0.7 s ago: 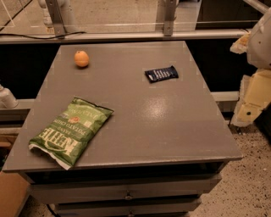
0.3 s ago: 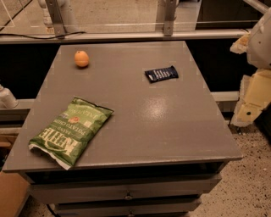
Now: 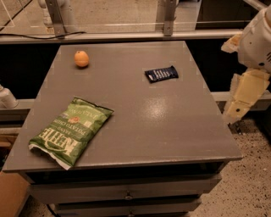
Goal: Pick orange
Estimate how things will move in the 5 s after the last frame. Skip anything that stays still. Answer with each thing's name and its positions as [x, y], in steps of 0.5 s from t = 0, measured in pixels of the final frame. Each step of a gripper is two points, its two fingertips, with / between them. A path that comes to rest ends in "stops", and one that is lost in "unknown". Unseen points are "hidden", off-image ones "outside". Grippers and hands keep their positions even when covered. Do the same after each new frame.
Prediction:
robot gripper: [226, 121]/[223, 49] [206, 106]/[206, 43] [185, 92]/[189, 36] [170, 82]/[177, 31] [167, 81]/[173, 30] [153, 78]/[161, 28] [139, 73]/[150, 28] [124, 68]/[139, 31] [109, 66]/[126, 35] [96, 66]/[113, 36] [86, 70]/[102, 37]

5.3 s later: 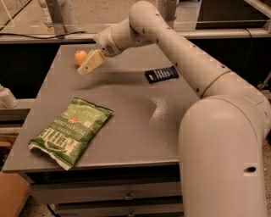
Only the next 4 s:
orange: [82, 59] [82, 59] [82, 59] [82, 59] [82, 59] [85, 58] [91, 56] [101, 54] [113, 56]
robot gripper: [80, 72]/[94, 38] [77, 75]/[92, 40] [77, 73]/[92, 42] [77, 68]/[87, 48] [79, 63]/[85, 53] [83, 61]/[88, 52] [90, 58]/[95, 50] [100, 57]/[105, 48] [112, 59]/[117, 49]

